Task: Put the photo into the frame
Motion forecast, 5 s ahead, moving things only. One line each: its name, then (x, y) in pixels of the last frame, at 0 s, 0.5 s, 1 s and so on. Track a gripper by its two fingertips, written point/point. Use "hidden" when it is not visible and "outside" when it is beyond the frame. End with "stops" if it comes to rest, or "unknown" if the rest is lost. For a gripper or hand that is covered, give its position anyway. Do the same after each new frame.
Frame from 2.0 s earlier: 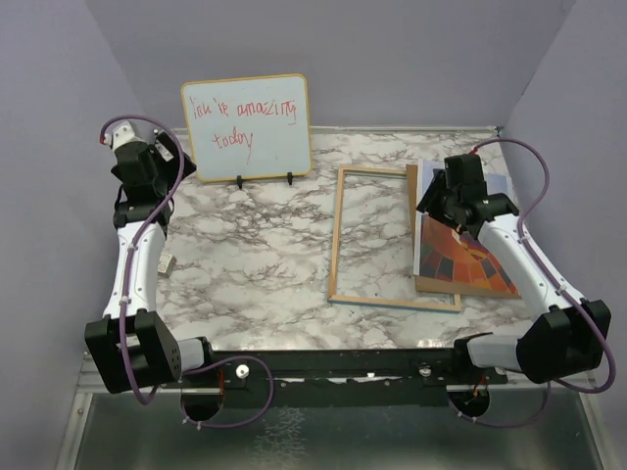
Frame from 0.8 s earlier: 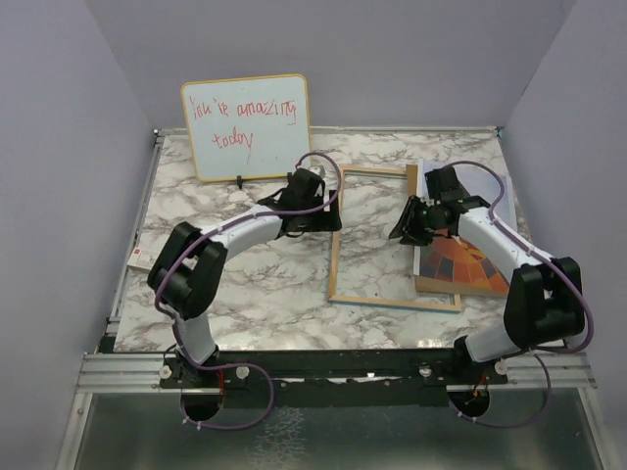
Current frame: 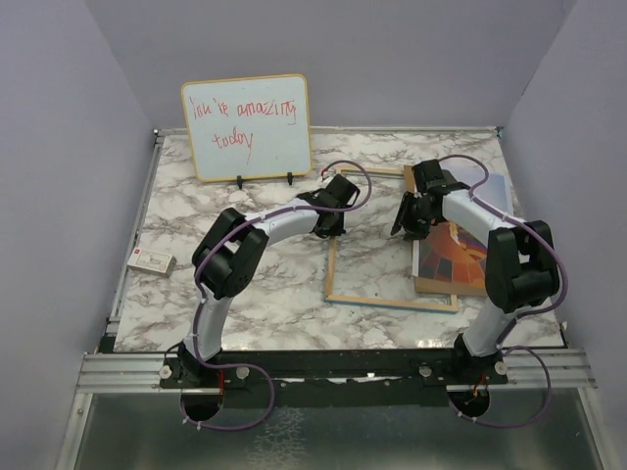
wooden picture frame: (393, 238) (374, 246) (347, 262) (342, 263) (335, 259) (315, 249) (315, 247) (309, 252) (305, 254) stops
hot-air balloon photo: (463, 226) (464, 229) (445, 236) (439, 236) (443, 234) (444, 232) (445, 233) stops
brown backing board: (459, 232) (460, 236) (443, 244) (437, 244) (441, 241) stops
clear plastic sheet: (463, 228) (464, 231) (445, 239) (439, 239) (443, 237) stops
robot's left gripper: (330, 231)/(333, 231) (312, 238)/(313, 238) (284, 261)/(286, 261) (278, 263)/(279, 263) (272, 264)/(274, 264) (255, 256)/(257, 256) (254, 251)/(255, 251) (250, 262)/(252, 262) (227, 258)/(252, 253) (302, 221)/(331, 219) (394, 244)/(419, 249)
robot's right gripper: (393, 232)/(406, 238) (400, 233)/(412, 238) (395, 230)/(408, 235) (366, 235)/(379, 238) (371, 225)/(385, 227) (375, 225)/(389, 226) (365, 242)/(381, 245) (368, 257)/(385, 260) (370, 239)/(389, 243) (442, 223)/(471, 240) (457, 263)/(484, 286)

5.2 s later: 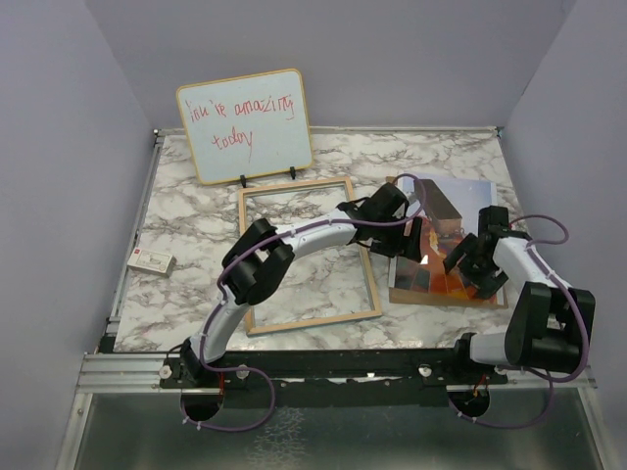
wooden picture frame: (305, 254) (305, 254) (305, 254) (305, 254) (305, 254) (305, 254) (305, 254) (305, 254) (300, 254) (288, 255) (277, 257)
robot's left gripper: (395, 255)/(419, 259) (394, 261)/(410, 263) (392, 263)/(410, 265) (384, 263)/(402, 264) (379, 260)/(396, 262) (379, 243)/(397, 246) (392, 232)/(412, 236) (394, 242)/(410, 244) (385, 234)/(400, 236) (371, 225)/(386, 224) (363, 221)/(379, 222)
robot's right gripper: (449, 272)/(475, 296) (436, 269)/(456, 291) (426, 265)/(444, 288) (436, 251)/(457, 274) (484, 254)/(509, 279) (503, 257)/(524, 284) (497, 255)/(518, 282) (485, 251)/(505, 278) (479, 239)/(495, 266) (462, 242)/(474, 268) (453, 252)/(463, 277)

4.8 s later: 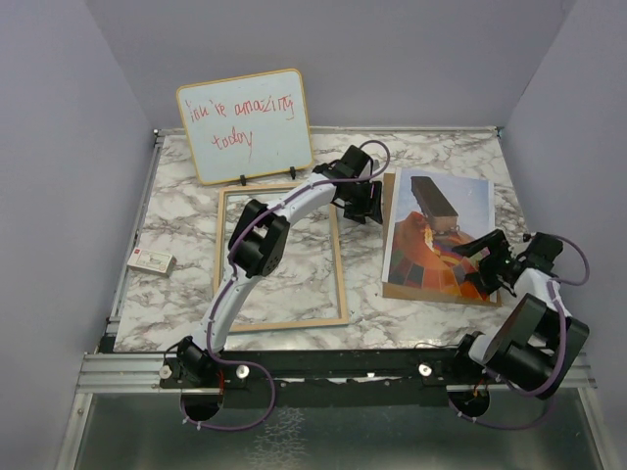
wooden picture frame: (278, 257) (275, 257) (273, 257) (273, 257) (273, 257) (273, 257) (273, 257) (273, 257) (276, 257) (295, 255) (303, 255)
clear plastic sheet: (442, 237) (442, 237) (441, 237) (440, 235) (436, 225) (424, 202) (371, 192) (309, 203) (297, 209) (302, 225) (303, 233)
robot's left gripper: (364, 222)/(380, 222) (363, 221)/(378, 221) (359, 217)/(374, 218) (360, 218)/(375, 219) (342, 200)/(365, 198) (281, 157)/(309, 153) (214, 200)/(245, 189) (189, 242)/(215, 228) (216, 248)/(226, 243) (235, 248)/(248, 242) (221, 228)/(237, 221)
robot's right gripper: (455, 249)/(465, 274) (452, 250)/(460, 273) (441, 242)/(444, 260) (443, 248)/(443, 249) (459, 222)/(459, 222) (453, 176)/(453, 176) (388, 188)/(388, 188) (332, 220)/(332, 220) (331, 220)/(331, 220) (334, 225)/(334, 225) (333, 232)/(333, 232)

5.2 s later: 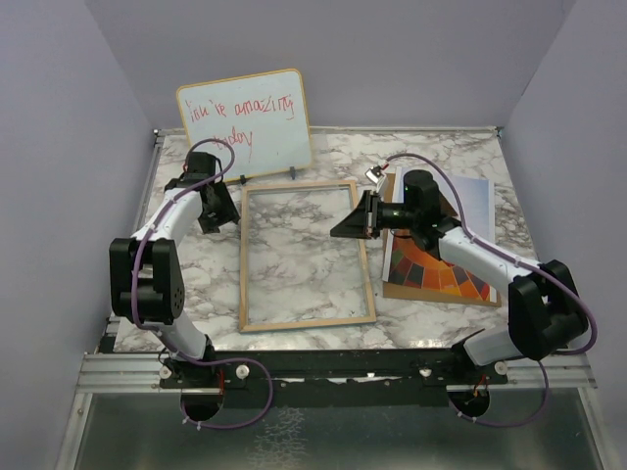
clear plastic sheet: (303, 234) (303, 237) (303, 244) (303, 251) stops
robot's left gripper: (220, 229)/(235, 222) (225, 240)/(239, 233) (228, 242)/(242, 235) (229, 241)/(242, 235) (231, 239)/(244, 233) (231, 239)/(244, 233) (233, 236)/(240, 232) (237, 233)/(241, 231) stops
robot's right gripper: (332, 233)/(332, 233) (331, 233)/(331, 233) (330, 237)/(331, 237) (330, 239)/(339, 245) (332, 227)/(347, 235) (334, 230)/(334, 231) (334, 235)/(334, 235) (331, 229)/(331, 229) stops

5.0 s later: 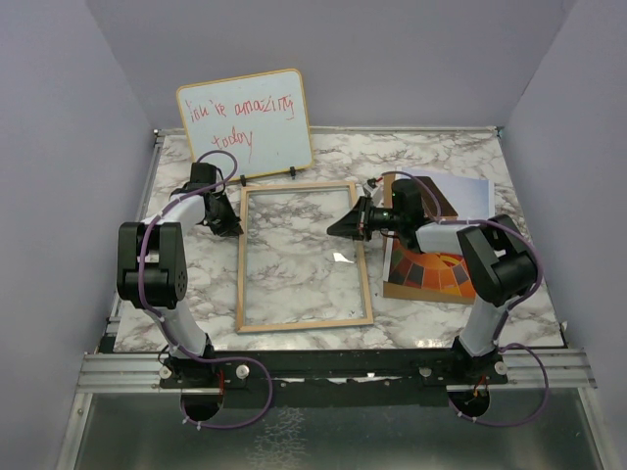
robot's right gripper: (328, 232)/(329, 233) (328, 233)/(328, 233) (326, 240)/(328, 243) (324, 239)/(336, 251) (330, 241)/(347, 254) (329, 241)/(339, 249) (328, 240)/(329, 242) (324, 233)/(325, 234) stops

